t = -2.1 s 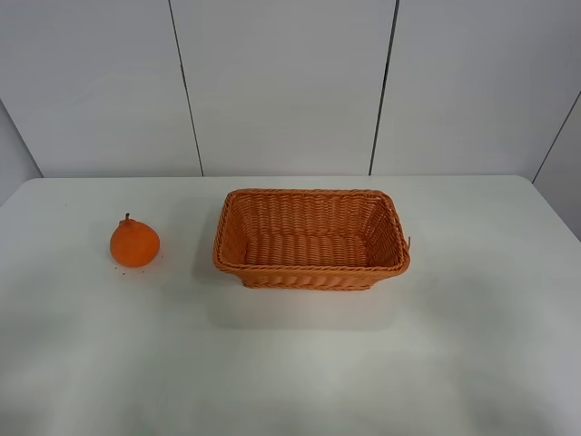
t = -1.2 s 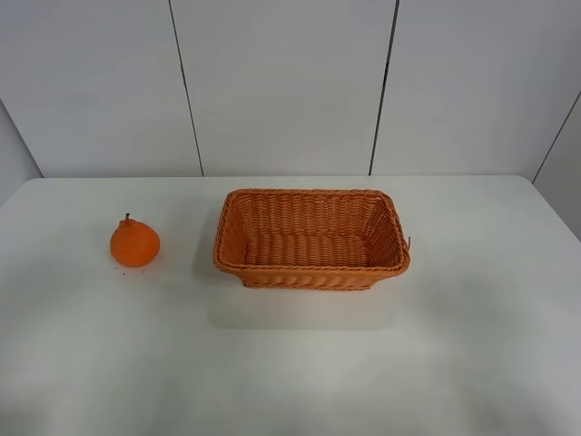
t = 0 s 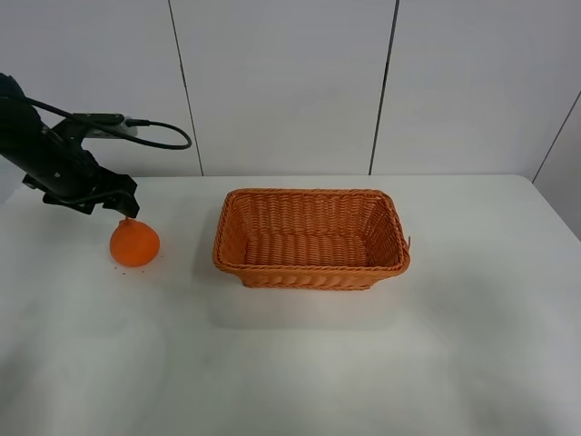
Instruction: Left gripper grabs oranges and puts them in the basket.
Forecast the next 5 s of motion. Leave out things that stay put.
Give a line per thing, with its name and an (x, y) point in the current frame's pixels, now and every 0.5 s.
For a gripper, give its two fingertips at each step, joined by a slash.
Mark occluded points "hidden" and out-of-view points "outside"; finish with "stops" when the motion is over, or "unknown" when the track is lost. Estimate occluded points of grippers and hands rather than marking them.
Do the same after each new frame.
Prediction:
orange with stem: (134, 243) (134, 243) (133, 243) (131, 242) (122, 201) (202, 159) (257, 189) (310, 222) (321, 237) (317, 235) (314, 234)
black robot gripper: (133, 218)/(90, 213) (142, 226)/(113, 229) (151, 233)/(137, 245) (147, 230)/(130, 242) (133, 184)/(121, 201) (211, 143)/(199, 161) (270, 176)/(255, 188) (329, 212)/(309, 219) (342, 230)/(320, 234) (338, 230)/(315, 233) (333, 226)/(308, 225)

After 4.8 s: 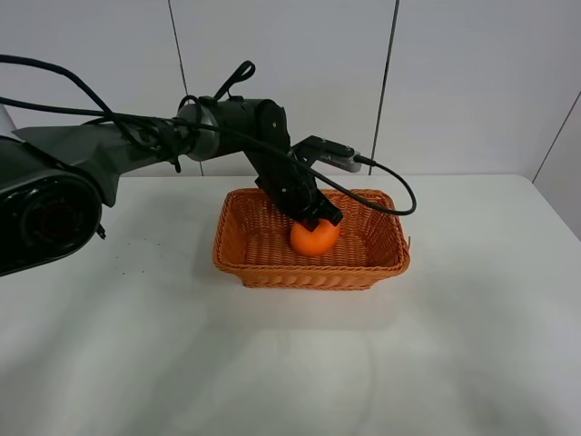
black robot gripper: (334, 227)/(311, 231) (331, 224)/(304, 220) (329, 221)/(296, 209) (326, 218)/(288, 198) (299, 198)/(260, 178) (272, 178)/(231, 158) (221, 157)/(177, 140) (135, 144)/(86, 134) (101, 144)/(49, 138) (80, 124)/(26, 120) (26, 93)/(0, 90)

